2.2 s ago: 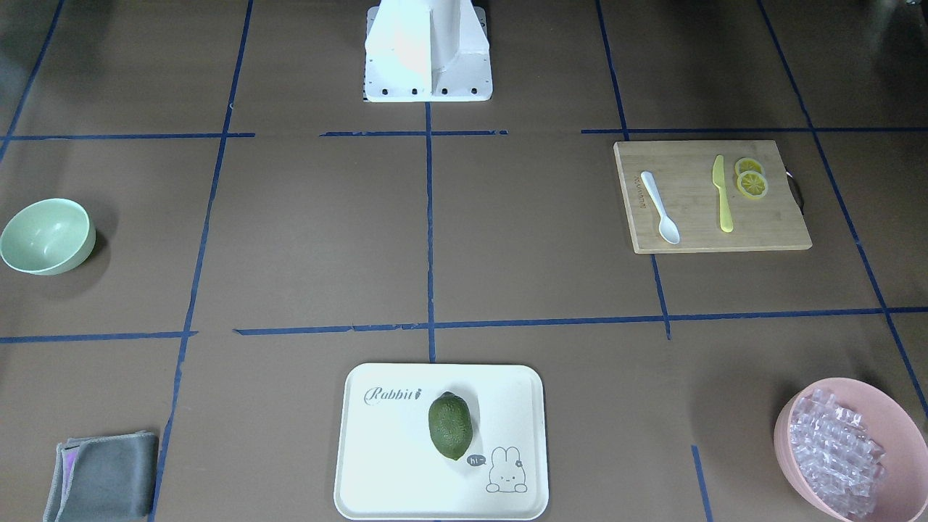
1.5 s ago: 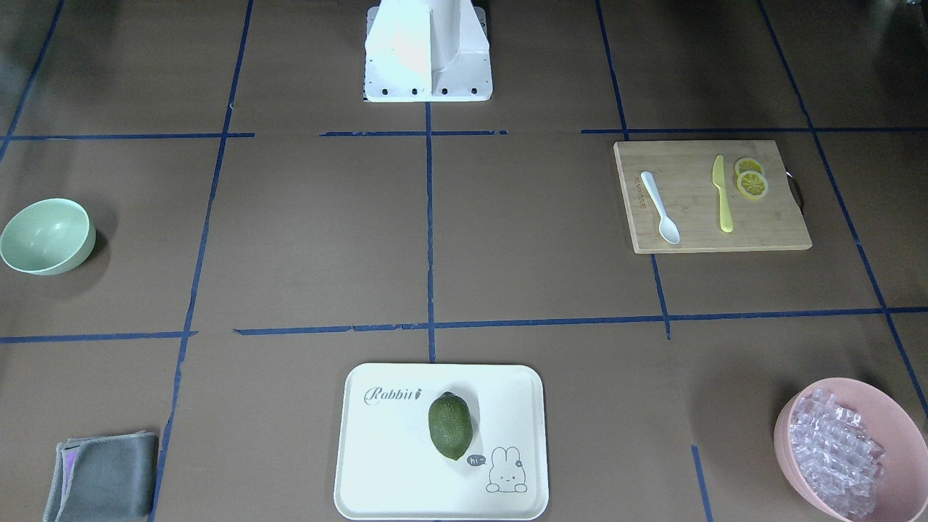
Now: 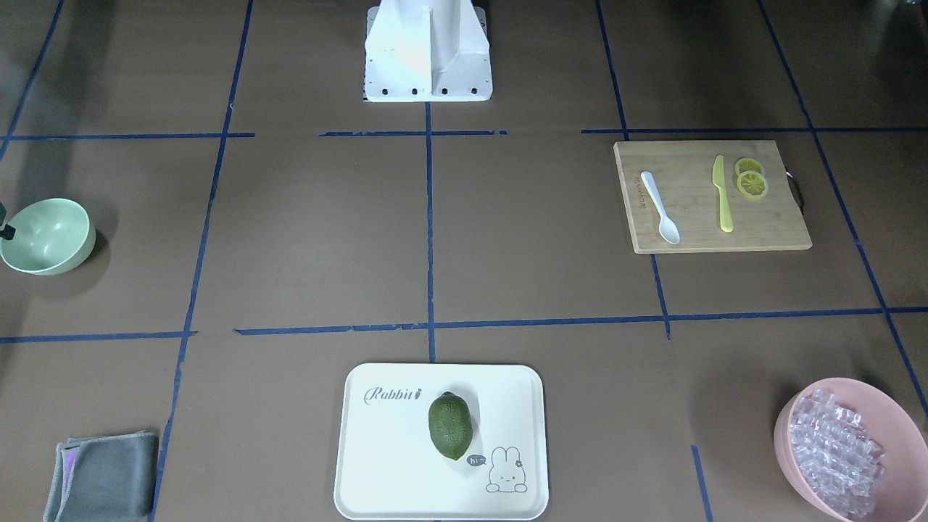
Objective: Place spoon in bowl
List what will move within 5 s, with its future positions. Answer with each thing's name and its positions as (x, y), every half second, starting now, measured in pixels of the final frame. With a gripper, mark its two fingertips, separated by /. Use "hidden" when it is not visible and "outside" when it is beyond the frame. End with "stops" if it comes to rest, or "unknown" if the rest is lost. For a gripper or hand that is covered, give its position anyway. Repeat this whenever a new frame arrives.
mint green bowl: (48, 236) (52, 235) (71, 232) (132, 225) (248, 228) (363, 230) (432, 231) stops
robot's right gripper: (10, 239)/outside (7, 243)/(5, 243) (19, 239)/(17, 240) (91, 229)/(89, 230) (266, 217)/(263, 217) (379, 221)/(376, 221) (397, 224)/(395, 224) (405, 221)/(398, 220) (394, 238)/(354, 231) (250, 267)/(192, 267) (6, 263)/outside

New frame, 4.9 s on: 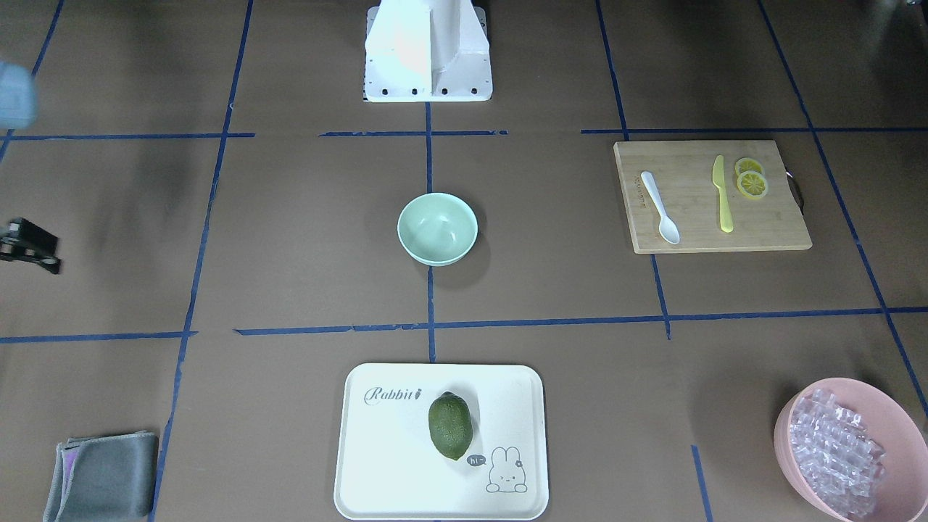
robot's left gripper: outside outside outside/(925, 191) (858, 227)/(806, 217) (790, 218)/(742, 215) (717, 207)/(670, 208) (693, 202)/(648, 203) (679, 207)/(646, 208) (667, 208)/(643, 208) (663, 208)/(649, 209) (662, 208)/(653, 208)
robot's right gripper: (59, 272)/outside outside outside outside stops

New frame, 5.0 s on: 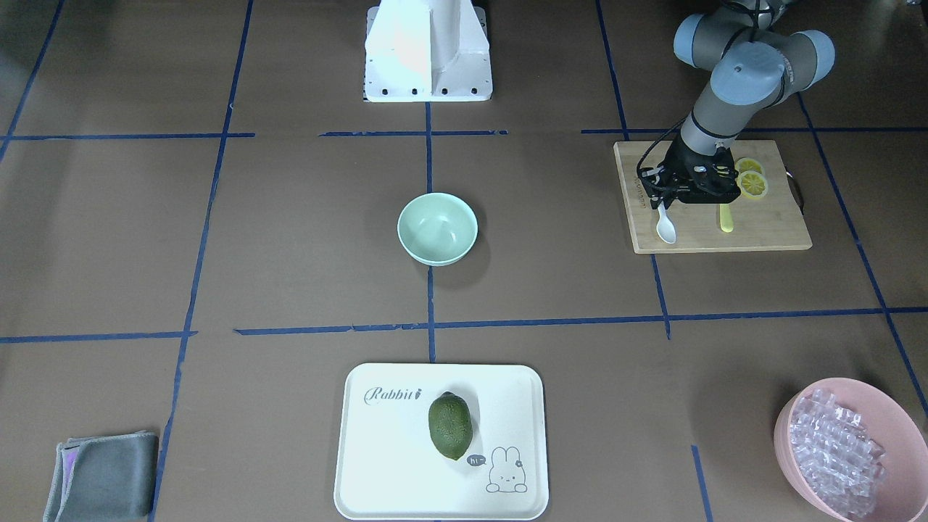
white plastic spoon: (663, 210) (621, 208) (564, 205) (475, 201) (437, 211) stops
robot's left gripper: (662, 208)/(653, 208) (645, 205)/(636, 204) (563, 200)/(554, 197) (473, 190)/(465, 186) (436, 214)/(428, 211) (446, 221)/(423, 211) (471, 224)/(423, 206) (555, 210)/(503, 195) (679, 211)/(625, 197) (852, 204)/(793, 189) outside/(914, 171)

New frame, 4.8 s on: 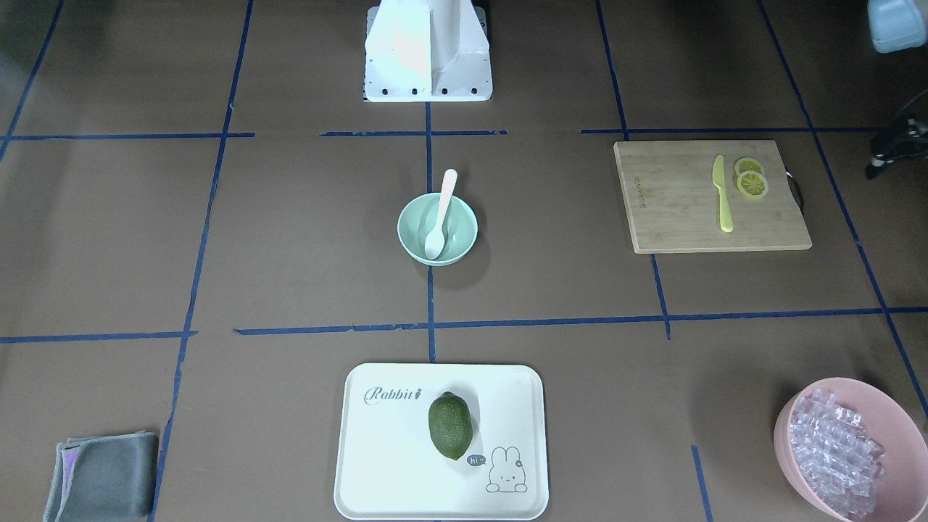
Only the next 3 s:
robot's left gripper: outside/(866, 176) outside stops

